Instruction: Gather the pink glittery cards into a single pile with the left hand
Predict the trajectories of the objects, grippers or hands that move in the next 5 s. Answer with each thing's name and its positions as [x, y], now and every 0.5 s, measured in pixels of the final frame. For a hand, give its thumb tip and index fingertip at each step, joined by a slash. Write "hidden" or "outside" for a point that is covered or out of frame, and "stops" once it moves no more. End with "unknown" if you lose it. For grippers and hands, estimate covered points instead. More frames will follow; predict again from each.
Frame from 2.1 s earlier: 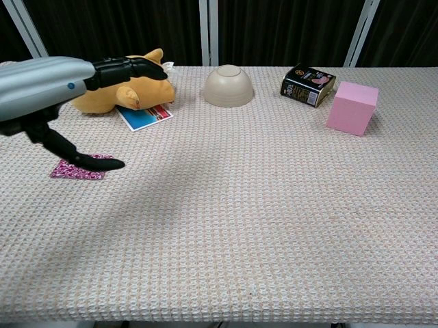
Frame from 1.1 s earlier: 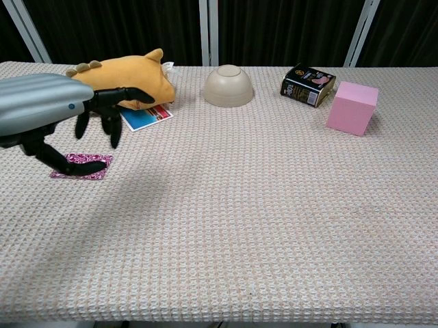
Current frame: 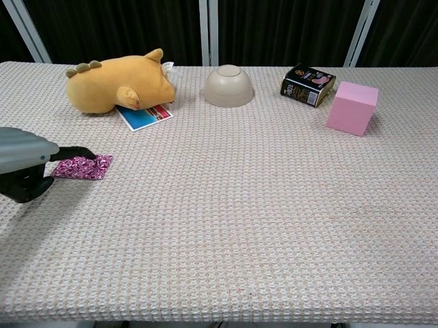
pink glittery card: [82, 166] [69, 177] [62, 194] [56, 206] stops
pink glittery card: hidden [77, 168] [76, 167] [75, 167] [75, 167] [70, 166] [48, 165] [22, 164] [14, 163] stops
left hand: [53, 178]/[95, 158] [35, 195]/[83, 172] [23, 213]/[76, 189] [16, 216]/[72, 191] [26, 187]/[76, 166] [34, 179]/[77, 161] [13, 180]/[53, 162] [2, 179]/[26, 161] [0, 171]/[26, 149] [37, 165]/[77, 118] [67, 182]/[102, 133]

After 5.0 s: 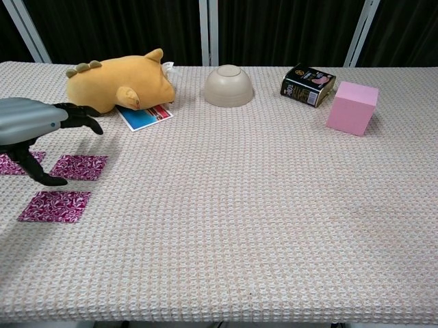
pink glittery card: [78, 167] [78, 167] [78, 167] [78, 167] [77, 167] [77, 164] [62, 169] [45, 188] [48, 199] [48, 204] [48, 208]
left hand: [67, 182]/[102, 133] [78, 182]/[104, 145] [77, 181]/[100, 153] [75, 180]/[96, 154] [72, 180]/[94, 154] [70, 176]/[92, 152] [57, 185]/[69, 157] [40, 205]/[54, 175] [43, 215]/[60, 185] [44, 219]/[64, 187] [42, 223]/[69, 184]

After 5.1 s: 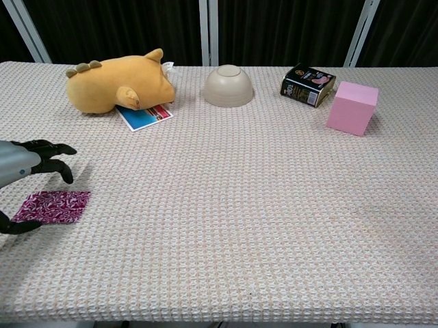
pink glittery card: hidden [14, 163] [14, 163] [14, 163] [13, 163] [13, 162] [22, 160] [37, 174] [45, 188] [46, 194] [48, 198]
left hand: [42, 223]/[70, 183] [24, 177]/[49, 135] [6, 169]/[29, 133] [10, 176]/[33, 144] [9, 177]/[29, 151] [8, 175]/[27, 150] [17, 174]/[31, 150] [34, 190]/[41, 164] [42, 204]/[52, 176] [41, 210]/[55, 182] [45, 214]/[56, 186]

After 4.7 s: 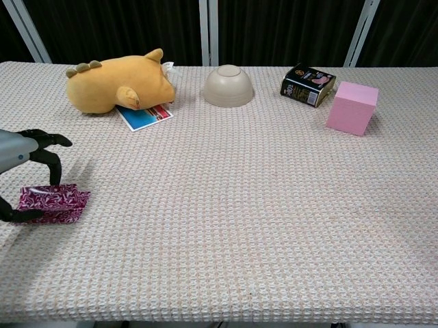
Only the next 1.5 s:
pink glittery card: [48, 197] [49, 199] [49, 201] [50, 206]
left hand: [44, 213]/[55, 184] [47, 215]/[56, 187] [45, 217]/[60, 187] [44, 222]/[64, 188]

